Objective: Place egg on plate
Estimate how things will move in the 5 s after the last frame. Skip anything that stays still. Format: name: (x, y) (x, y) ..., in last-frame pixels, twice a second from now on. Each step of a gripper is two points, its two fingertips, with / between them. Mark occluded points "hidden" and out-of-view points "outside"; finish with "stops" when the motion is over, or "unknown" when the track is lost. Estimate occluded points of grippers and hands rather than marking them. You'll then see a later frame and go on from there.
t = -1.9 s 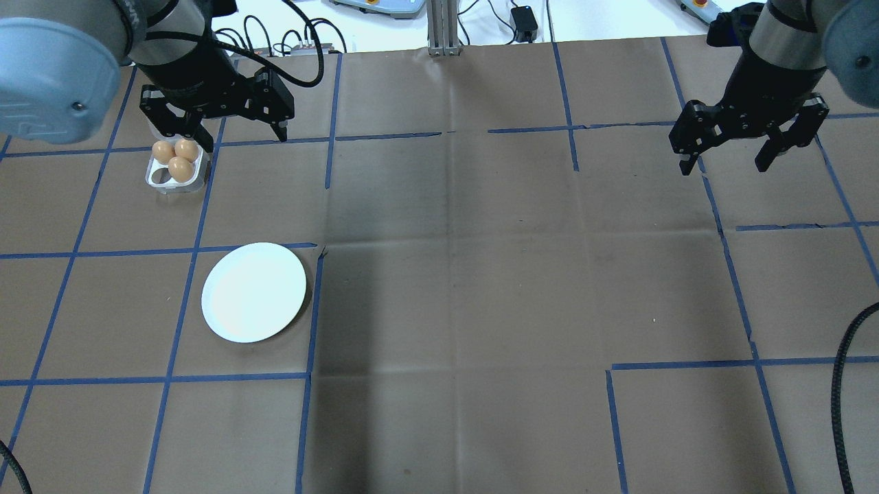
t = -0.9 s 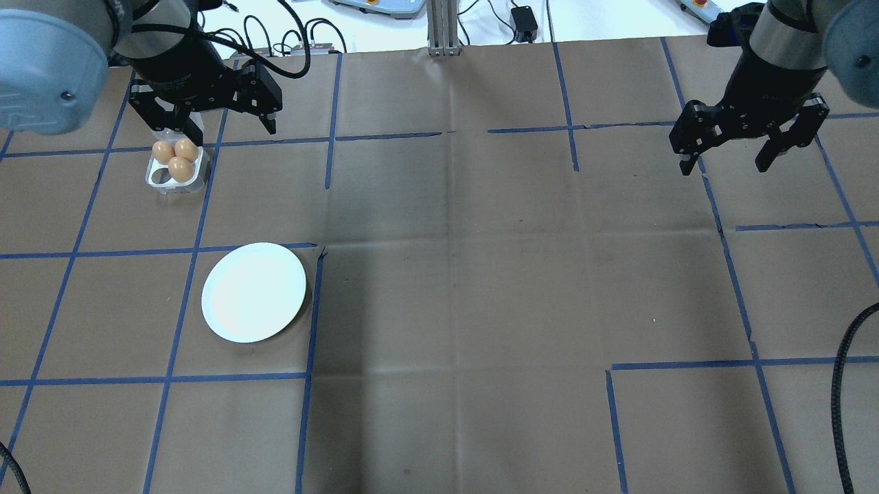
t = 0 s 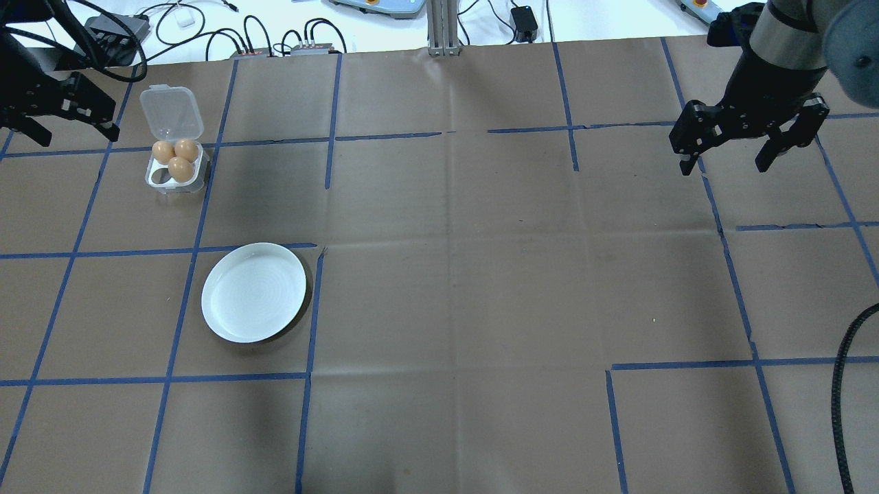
brown egg: (180, 169) (180, 169) (180, 169) (180, 169) (180, 169) (180, 169) (179, 169) (176, 169) (175, 168) (163, 159) (187, 162)
robot's left gripper: (51, 138)/(115, 134) (35, 116)/(91, 118) (97, 136)/(143, 137) (141, 155)/(184, 157) (156, 169)/(197, 169) (160, 169)/(198, 169) (165, 169)/(194, 169) (172, 171)/(189, 171) (177, 169)/(180, 169) (167, 158)/(167, 158) (179, 156)/(179, 156)

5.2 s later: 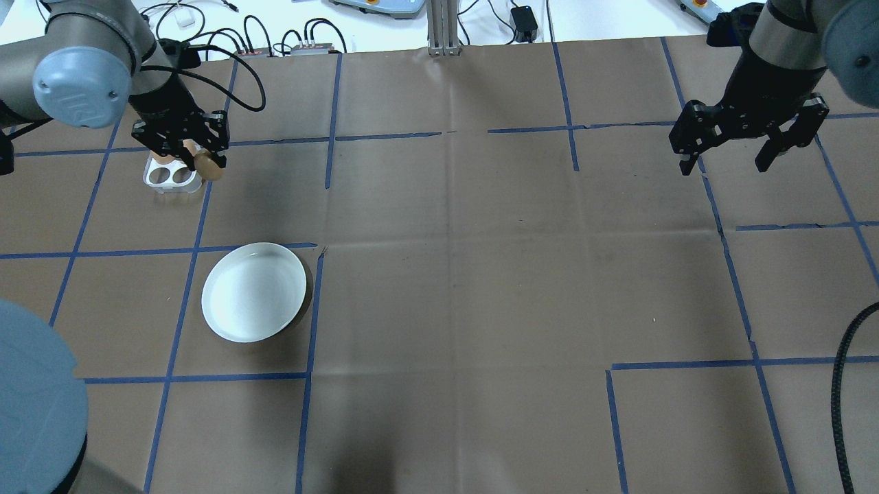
brown egg: (206, 166) (263, 227) (274, 259) stops
robot's left gripper: (210, 166)/(210, 166) (266, 229)/(266, 229) (260, 264)/(296, 260) (247, 260)/(298, 254) (212, 217)/(267, 208) (161, 164)/(218, 157) (103, 132)/(155, 127) (99, 118)/(145, 125) (108, 112)/(139, 134) (121, 110)/(141, 140) (136, 124)/(153, 153)

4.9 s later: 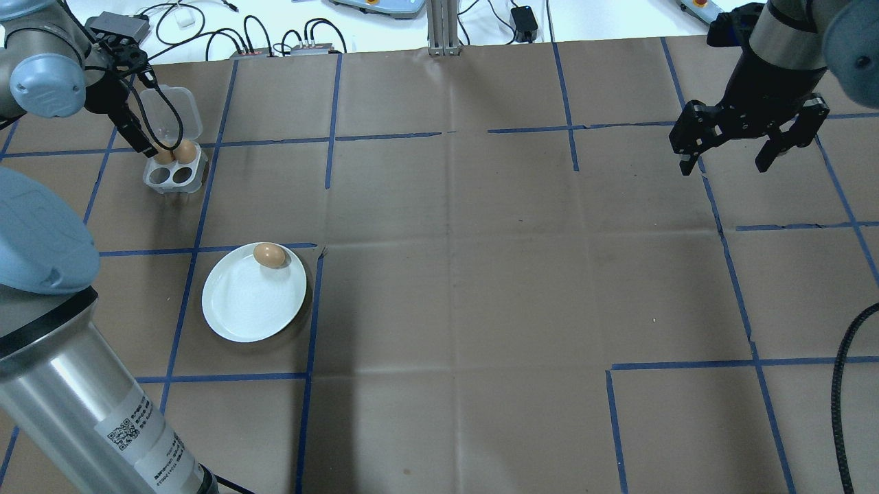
brown egg: (162, 152) (162, 152) (162, 152) (162, 152) (162, 152) (165, 154) (162, 151) (156, 145) (147, 149) (181, 202) (229, 257)
robot's left gripper: (134, 123)/(152, 152) (144, 132)/(160, 160) (151, 137)/(167, 164) (155, 142)/(168, 164) (158, 147)/(167, 162) (158, 149)/(164, 159) (156, 147)/(161, 155) (148, 138)/(151, 144) (138, 142)/(143, 147) (174, 202)/(180, 207) (220, 252)/(235, 263)

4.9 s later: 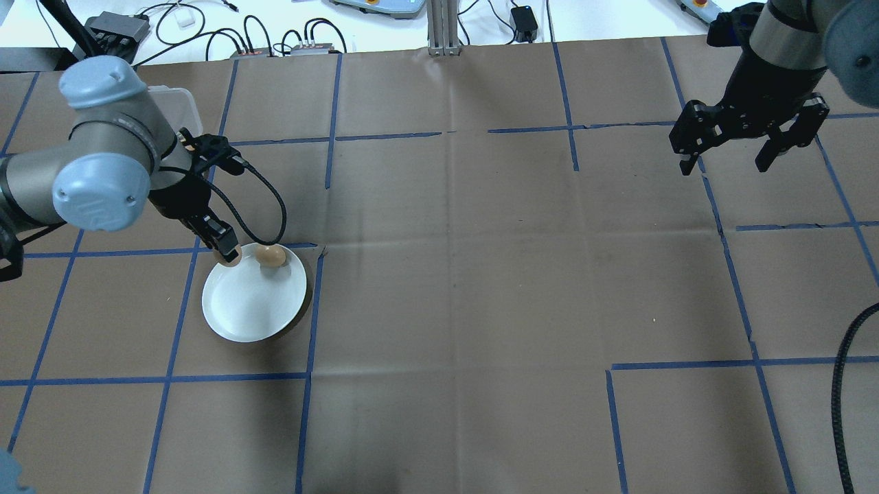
brown egg: (227, 254) (241, 273) (226, 270) stops
robot's left gripper: (218, 248)/(228, 255) (220, 256)/(253, 281) (202, 221)/(240, 248) (157, 165)/(203, 185) (116, 144)/(168, 148) (113, 111)/(162, 112) (153, 130)/(196, 128) (169, 148)/(212, 145) (168, 151)/(203, 148) (175, 155)/(197, 153) (183, 154)/(188, 154)

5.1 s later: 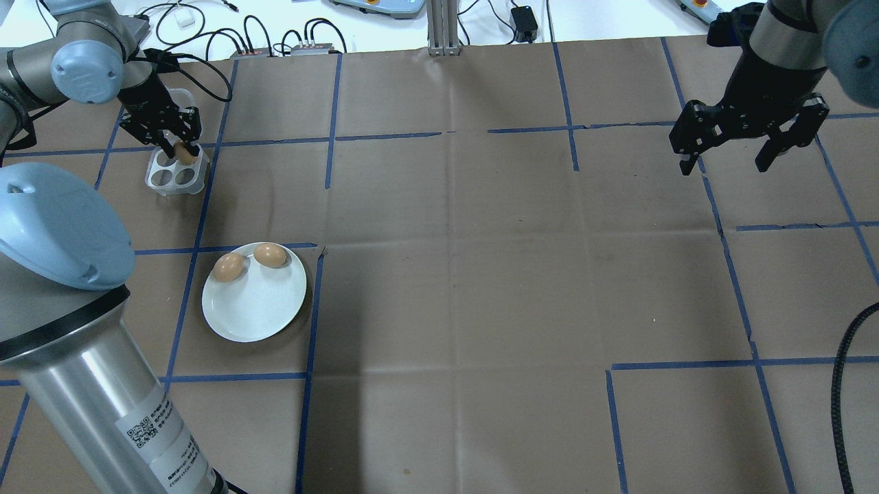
brown egg: (183, 152) (170, 142) (160, 154) (177, 212) (224, 252) (245, 268) (253, 273) stops
robot's left gripper: (182, 154)/(187, 153) (171, 143)/(173, 143) (158, 148)/(158, 148) (179, 217)/(179, 217) (228, 253)/(228, 253) (215, 271)/(266, 263) (211, 260)/(263, 253) (175, 205)/(234, 197) (188, 182)/(255, 172) (213, 187)/(282, 176) (209, 186)/(279, 177)

